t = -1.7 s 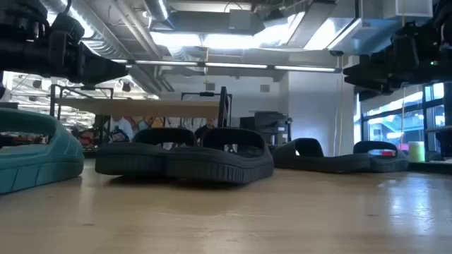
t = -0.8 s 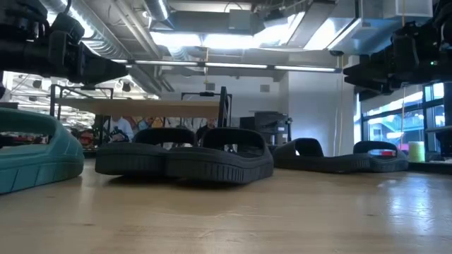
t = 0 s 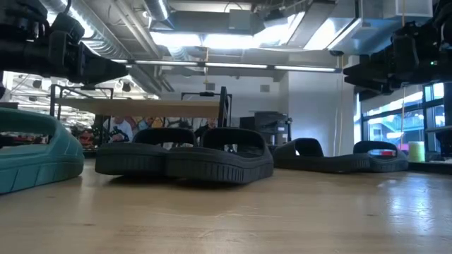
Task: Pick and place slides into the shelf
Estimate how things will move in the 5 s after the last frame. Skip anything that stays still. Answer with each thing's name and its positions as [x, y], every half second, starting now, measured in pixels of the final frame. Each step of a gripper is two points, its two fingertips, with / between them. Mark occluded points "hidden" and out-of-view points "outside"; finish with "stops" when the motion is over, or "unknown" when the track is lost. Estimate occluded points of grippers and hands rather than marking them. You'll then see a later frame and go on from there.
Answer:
left gripper: [128, 73]/[126, 68] [128, 73]/[126, 68] [128, 73]/[126, 68] [128, 73]/[126, 68] [128, 73]/[126, 68] [128, 73]/[126, 68] [128, 73]/[126, 68] [128, 73]/[126, 68] [128, 73]/[126, 68] [128, 73]/[126, 68] [131, 57]/[132, 56]

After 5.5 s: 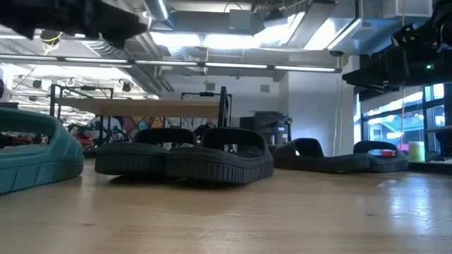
black slide sandal: [145, 153] [145, 153] [145, 153] [145, 153] [145, 153] [145, 153] [145, 153] [144, 153] [141, 152] [142, 151] [145, 142]
left gripper: [138, 18]/[147, 28] [175, 28]/[174, 32] [178, 21]/[177, 26] [180, 45]/[178, 47] [178, 84]/[183, 81] [169, 127]/[181, 116] [166, 141]/[179, 127] [167, 146]/[179, 131] [170, 144]/[178, 132] [172, 142]/[177, 133] [173, 137]/[178, 130]

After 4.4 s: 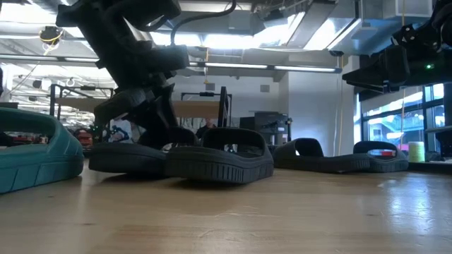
black slide sandal: [142, 152] [144, 144] [143, 124] [137, 86] [131, 48] [119, 65] [114, 72] [112, 78] [111, 84] [109, 88] [107, 89]
left gripper: [172, 143]/[177, 134] [173, 138]/[178, 131] [167, 120]/[172, 114] [153, 82]/[158, 77] [139, 44]/[143, 41] [122, 61]/[126, 59] [118, 68]/[121, 65] [116, 76]/[120, 73] [116, 82]/[119, 79] [115, 84]/[119, 81] [113, 86]/[118, 79]

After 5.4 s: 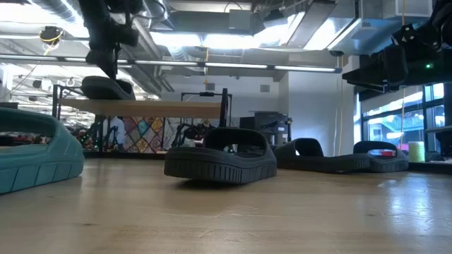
black slide sandal: [107, 89] [107, 89] [107, 89] [107, 89] [104, 89] [98, 89] [88, 89] [84, 89] stops
left gripper: [113, 80]/[117, 75] [138, 61]/[143, 55] [137, 76]/[144, 73] [136, 91]/[145, 90] [131, 97]/[136, 96] [126, 99]/[131, 97] [118, 99]/[122, 98] [112, 99]/[116, 98] [108, 98]/[112, 97] [114, 91]/[118, 90] [114, 82]/[118, 81]

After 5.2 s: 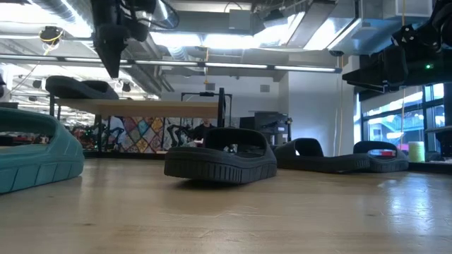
black slide sandal: [222, 157] [222, 157] [222, 157] [222, 157] [222, 157] [223, 157] [227, 156] [227, 156] [217, 142] [190, 78] [156, 34]
left gripper: [113, 78]/[117, 77] [91, 68]/[95, 68] [146, 67]/[150, 66] [187, 94]/[194, 90] [215, 119]/[222, 111] [225, 137]/[231, 124] [231, 149]/[235, 135] [232, 147]/[235, 136] [226, 133]/[230, 124] [203, 67]/[208, 61] [163, 23]/[167, 18]

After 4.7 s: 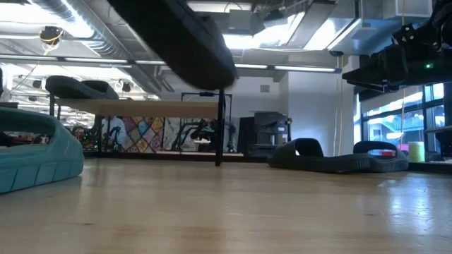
black slide sandal: [177, 34] [143, 34] [129, 56] [130, 72] [130, 78] [130, 82] [130, 86] [130, 88] stops
left gripper: [189, 19]/[193, 13] [146, 25]/[150, 22] [131, 49]/[136, 46] [131, 65]/[136, 61] [131, 71]/[135, 67] [131, 76]/[135, 73] [131, 83]/[135, 78] [130, 86]/[135, 79] [132, 86]/[137, 79] [135, 85]/[138, 78] [138, 72]/[141, 69]

